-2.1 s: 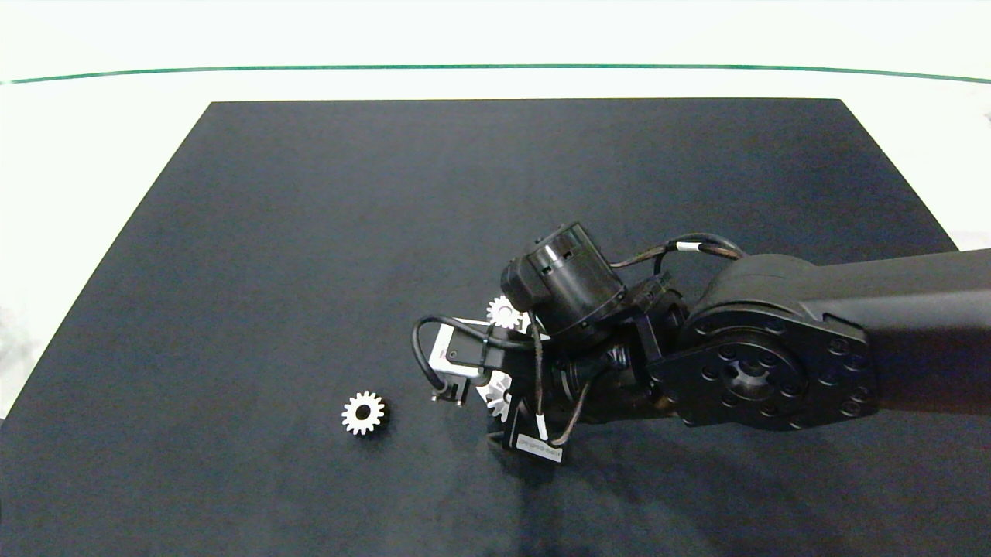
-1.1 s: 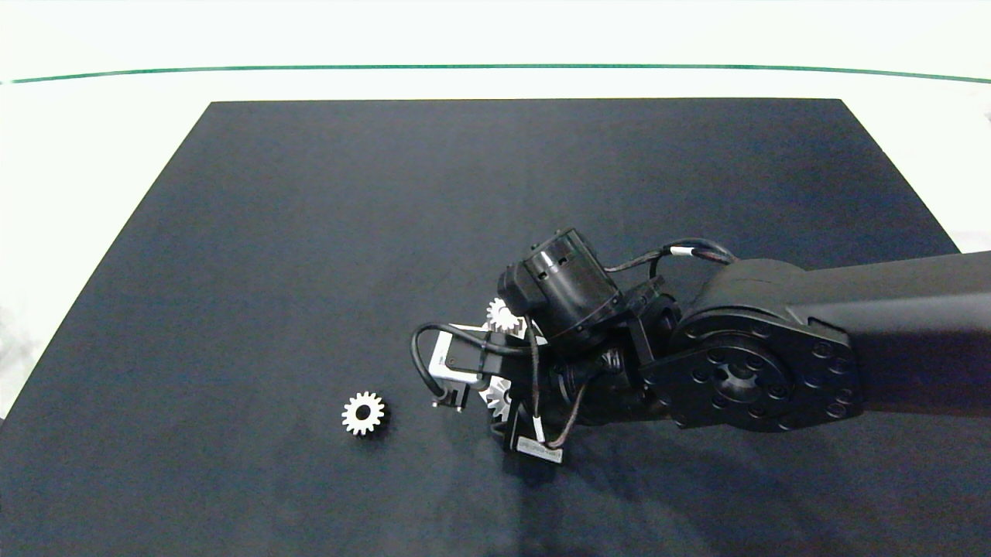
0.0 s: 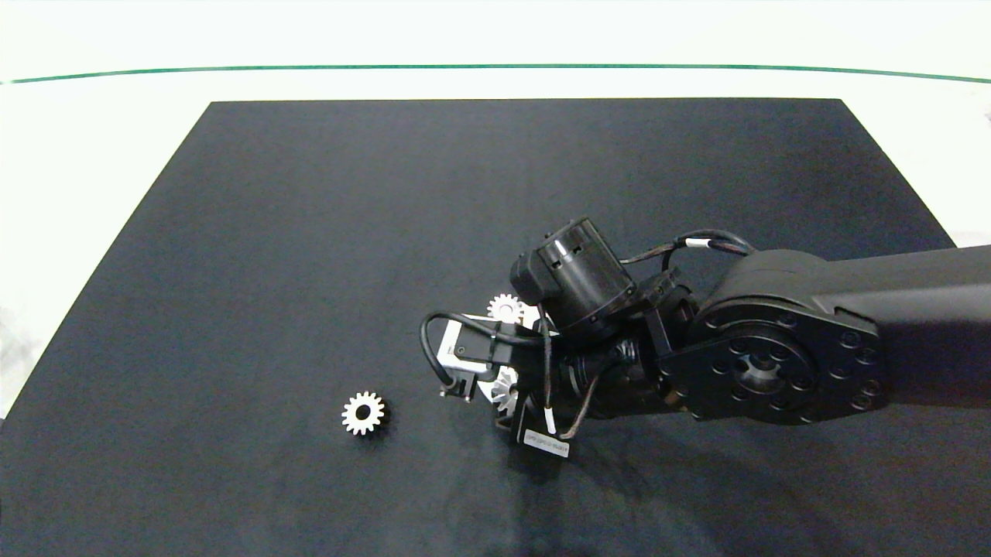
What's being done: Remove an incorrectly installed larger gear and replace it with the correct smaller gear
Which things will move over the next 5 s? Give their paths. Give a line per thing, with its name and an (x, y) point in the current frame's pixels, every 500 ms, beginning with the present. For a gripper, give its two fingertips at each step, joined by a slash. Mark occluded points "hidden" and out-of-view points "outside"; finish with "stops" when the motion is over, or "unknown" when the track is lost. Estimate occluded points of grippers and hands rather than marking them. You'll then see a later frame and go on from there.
larger silver gear: (513, 388) (521, 362) (601, 302) (705, 304) (742, 316) (742, 321) (742, 330) stops
robot's left gripper: outside outside outside outside outside outside outside outside outside (92, 475)/outside (198, 437)/(261, 542)
robot's right gripper: (504, 403)/(510, 376) (503, 375)/(511, 347) (584, 308)/(598, 285) (689, 310)/(706, 293) (725, 320)/(745, 308) (727, 325)/(746, 314) (701, 341)/(767, 303) (724, 331)/(797, 290) (845, 312)/(950, 267) (952, 329)/outside (962, 332)/outside

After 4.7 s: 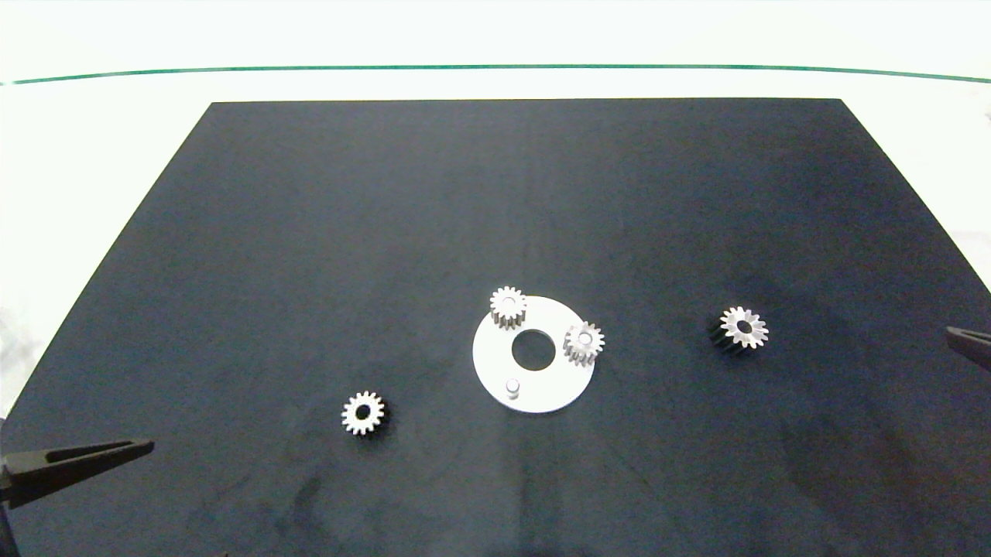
robot's left gripper: (150, 454)/outside (245, 393)/(307, 488) (286, 416)/(341, 503) (318, 393)/(374, 471) (334, 389)/(389, 463) (342, 388)/(394, 455) (351, 391)/(395, 446) (359, 400)/(395, 445) (370, 396)/(397, 429) (373, 401)/(393, 424) (373, 408)/(387, 425)

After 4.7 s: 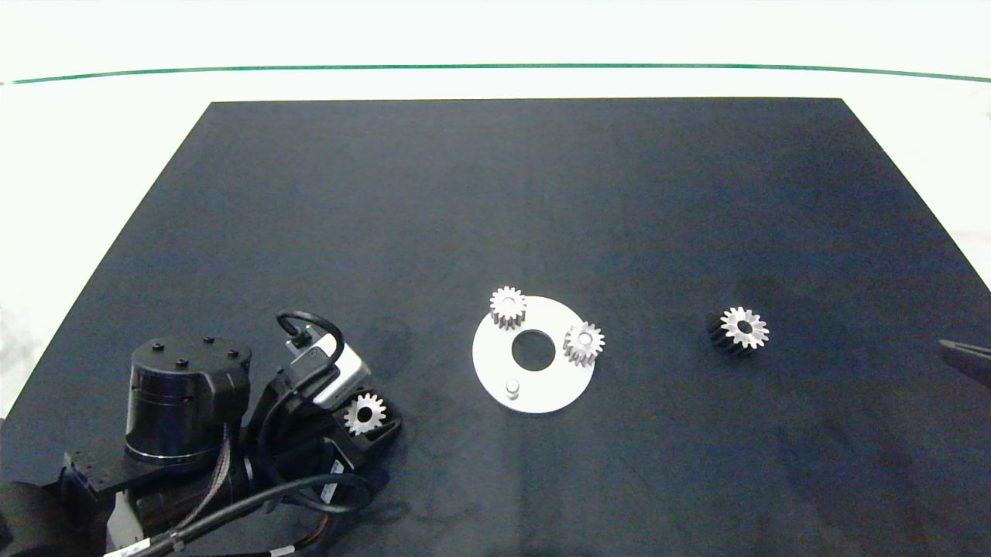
smaller silver gear: (365, 415) (369, 415) (373, 416) (410, 412) (468, 405) (512, 398) (534, 391) (534, 390) (523, 386) (515, 384) (509, 383)
robot's left gripper: (375, 402)/(391, 422) (370, 411)/(384, 429) (377, 412)/(391, 431) (423, 378)/(439, 401) (483, 382)/(499, 407) (519, 385)/(535, 409) (536, 379)/(552, 402) (538, 377)/(553, 399) (528, 369)/(542, 391) (522, 372)/(536, 394) (512, 362)/(525, 382)
robot's right gripper: (954, 341)/outside (960, 340)/outside (969, 344)/outside outside outside outside outside outside outside stops

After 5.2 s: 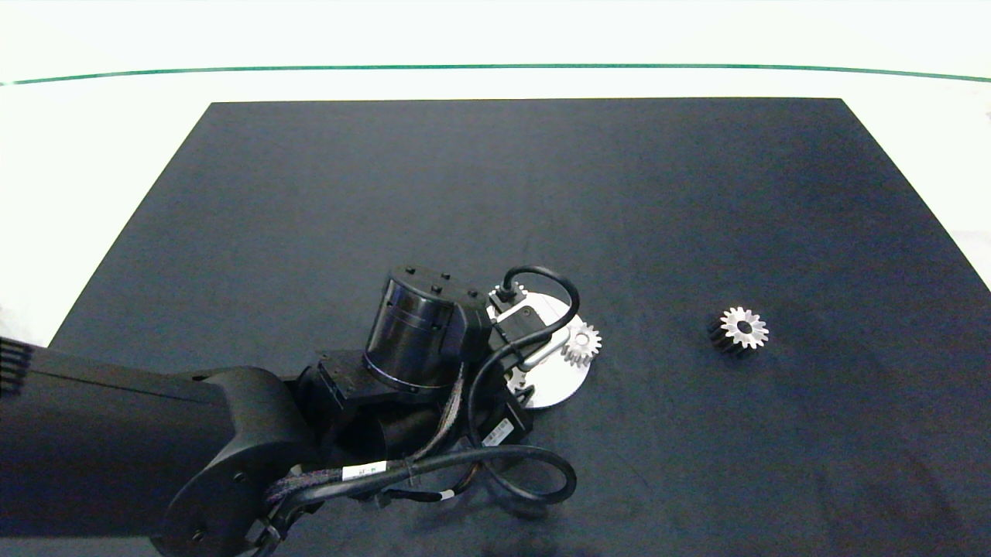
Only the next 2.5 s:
robot's left gripper: (510, 364)/(524, 385) (489, 340)/(543, 420) (483, 334)/(540, 414) (405, 313)/(471, 384) (189, 293)/(285, 349) outside/(45, 387)

